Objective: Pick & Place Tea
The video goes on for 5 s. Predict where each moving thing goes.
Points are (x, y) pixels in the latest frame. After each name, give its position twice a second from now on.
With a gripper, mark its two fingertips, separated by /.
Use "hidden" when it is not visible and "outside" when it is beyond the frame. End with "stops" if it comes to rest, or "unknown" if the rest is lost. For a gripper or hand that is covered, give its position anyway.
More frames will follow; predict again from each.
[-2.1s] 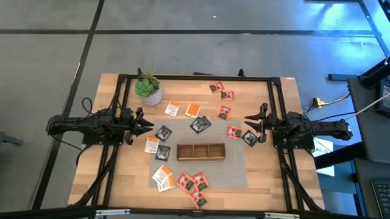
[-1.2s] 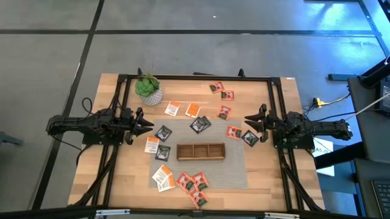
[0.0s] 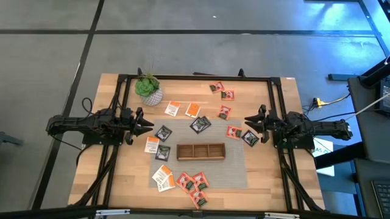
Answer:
robot's left gripper: (154, 126)/(153, 129) (154, 126)/(153, 129) (156, 120)/(155, 123) (161, 119)/(161, 122) (171, 120)/(171, 124) (186, 124)/(186, 127) (195, 129)/(195, 133) stops
robot's right gripper: (245, 122)/(245, 118) (245, 122)/(245, 114) (245, 121)/(246, 111) (246, 114)/(248, 106) (246, 114)/(248, 106) (242, 114)/(246, 106) (242, 127)/(248, 119) (249, 140)/(255, 132) (248, 143)/(255, 135) stops

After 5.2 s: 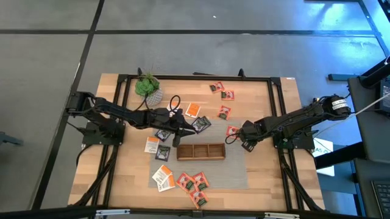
grey placemat: (198, 153) (196, 154) (194, 155) (192, 156) stops
wooden compartment box: (201, 151) (199, 152) (196, 153) (194, 153) stops
red tea packet: (234, 132) (230, 132) (227, 132) (224, 131) (223, 131) (222, 131) stops
robot's left gripper: (195, 129)/(195, 133) (195, 129)/(195, 133) (197, 129)/(197, 132) (215, 134)/(215, 135) (226, 130)/(226, 130) stops
robot's right gripper: (250, 140)/(253, 136) (251, 138)/(251, 137) (239, 136)/(240, 135) (235, 134)/(235, 134) (233, 134)/(233, 134) (232, 134)/(232, 134) (229, 134)/(230, 133) (226, 138)/(226, 137) (229, 139)/(229, 134) (240, 140)/(246, 132) (238, 136)/(246, 131)

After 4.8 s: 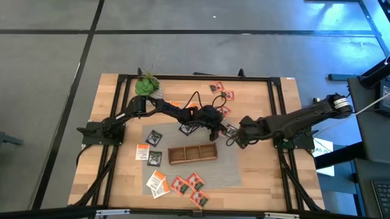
robot's right gripper: (241, 137)/(248, 130) (234, 137)/(240, 134) (235, 135)/(242, 134) (233, 135)/(240, 134) (232, 135)/(238, 134) (233, 134)/(237, 133) (233, 132)/(236, 131) (235, 132)/(236, 132) (233, 133)/(233, 133) (234, 129)/(234, 129) (233, 134)/(233, 134)

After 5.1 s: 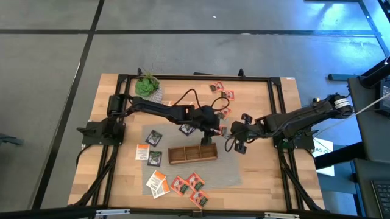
black tea packet: (223, 131) (223, 131) (218, 128) (214, 125) (209, 122) (207, 129) (207, 130) (208, 130) (209, 131) (209, 142) (208, 144)
robot's left gripper: (220, 130)/(220, 134) (221, 131)/(220, 137) (220, 132)/(220, 134) (215, 133)/(215, 133) (205, 124)/(205, 124) (203, 130)/(203, 130) (203, 130)/(203, 130) (203, 130)/(203, 130) (201, 128)/(201, 131) stops
robot's right gripper: (232, 135)/(232, 135) (227, 134)/(227, 134) (225, 133)/(225, 133) (230, 135)/(232, 130) (224, 128)/(226, 121) (214, 128)/(214, 121) (207, 130)/(207, 124) (207, 128)/(207, 128) (212, 131)/(212, 131) (211, 142)/(211, 142) (210, 145)/(210, 145)

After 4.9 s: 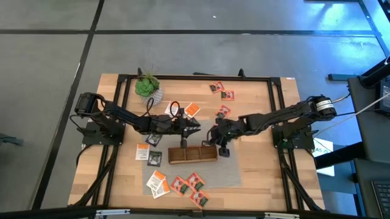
robot's left gripper: (200, 126)/(201, 129) (200, 126)/(201, 129) (200, 126)/(201, 129) (200, 126)/(201, 129) (200, 124)/(201, 127) (210, 123)/(211, 126) (214, 126)/(214, 128) stops
robot's right gripper: (209, 143)/(209, 143) (209, 147)/(209, 147) (209, 146)/(209, 146) (209, 148)/(209, 144) (219, 144)/(219, 139) (225, 134)/(226, 131) (223, 130)/(226, 127) (224, 128)/(226, 125) (224, 126)/(226, 123) (224, 128)/(227, 125) (223, 134)/(229, 129)

